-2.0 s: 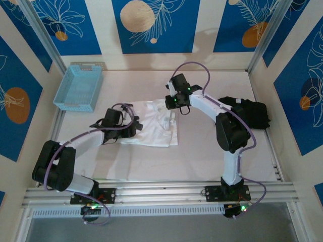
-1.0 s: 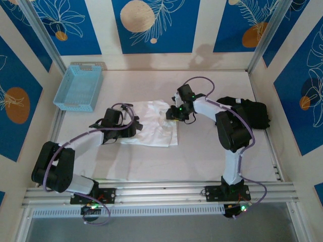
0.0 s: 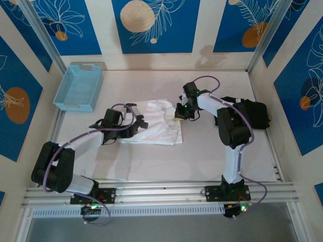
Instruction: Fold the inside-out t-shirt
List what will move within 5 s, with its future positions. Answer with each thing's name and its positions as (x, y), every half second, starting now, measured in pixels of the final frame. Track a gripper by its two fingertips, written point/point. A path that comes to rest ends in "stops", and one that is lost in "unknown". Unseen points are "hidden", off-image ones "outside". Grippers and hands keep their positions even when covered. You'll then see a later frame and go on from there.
white t-shirt with dark print: (152, 123) (153, 123) (153, 123) (154, 127) (155, 133) (155, 133) (154, 133) (156, 129) (156, 127) (154, 126) (152, 125)
robot's left gripper: (122, 129)/(133, 129) (129, 111)/(139, 111) (132, 106)/(142, 105) (127, 136)/(137, 135) (130, 117)/(140, 116) (135, 112)/(144, 110) (142, 112)/(145, 112) (143, 110)/(143, 109) (143, 69)/(143, 69) (140, 89)/(140, 89) (133, 120)/(134, 120)
robot's right gripper: (179, 117)/(179, 117) (180, 121)/(186, 122) (175, 132)/(180, 134) (174, 114)/(180, 114) (177, 107)/(187, 109) (173, 110)/(183, 112) (172, 112)/(174, 113) (176, 107)/(176, 107) (179, 67)/(180, 67) (176, 84)/(177, 85) (172, 117)/(172, 117)

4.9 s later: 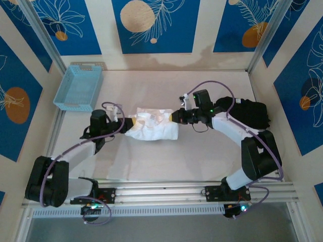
white t-shirt with dark print: (153, 125) (150, 126) (148, 127) (149, 127) (157, 125) (189, 113) (208, 104) (229, 107) (239, 113) (242, 115) (243, 115)
robot's left gripper: (135, 119)/(135, 119) (128, 126)/(129, 126) (119, 124)/(129, 122) (128, 129)/(130, 128) (128, 128)/(132, 127) (122, 117)/(129, 115) (128, 118)/(135, 117) (131, 118)/(138, 117) (132, 119)/(140, 118) (121, 112)/(132, 112) (95, 111)/(114, 109)
robot's right gripper: (172, 117)/(173, 117) (165, 116)/(166, 116) (169, 117)/(178, 119) (165, 124)/(174, 127) (168, 124)/(170, 124) (204, 108)/(206, 108) (221, 96)/(223, 96) (242, 98)/(244, 98) (257, 102)/(268, 102) (236, 94)/(254, 95) (205, 106)/(224, 105)

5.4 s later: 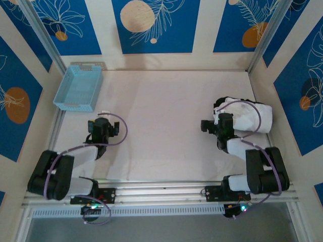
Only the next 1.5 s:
robot's right gripper: (208, 120)/(226, 121) (208, 112)/(224, 114) stops

